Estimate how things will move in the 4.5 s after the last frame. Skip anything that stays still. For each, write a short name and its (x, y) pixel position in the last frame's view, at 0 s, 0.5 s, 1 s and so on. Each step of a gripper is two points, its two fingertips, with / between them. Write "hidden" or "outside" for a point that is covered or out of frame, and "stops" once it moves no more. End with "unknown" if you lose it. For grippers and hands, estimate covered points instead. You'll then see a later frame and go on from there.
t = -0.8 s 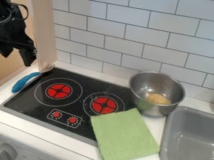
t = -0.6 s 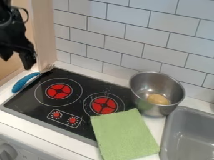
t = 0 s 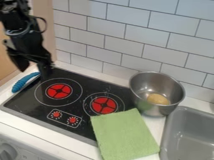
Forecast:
green cloth: (123, 135) (123, 135) (123, 135) (124, 135) (126, 133) (113, 122) (91, 112) (77, 96) (68, 88) (62, 81)
black robot gripper: (22, 71)/(45, 80) (56, 88)/(78, 100) (77, 106)/(98, 122) (97, 123)/(116, 142) (102, 124)/(119, 143) (90, 114)/(106, 130) (68, 105)/(84, 118) (53, 89)/(70, 101) (45, 83)/(61, 92) (37, 78)/(54, 86)

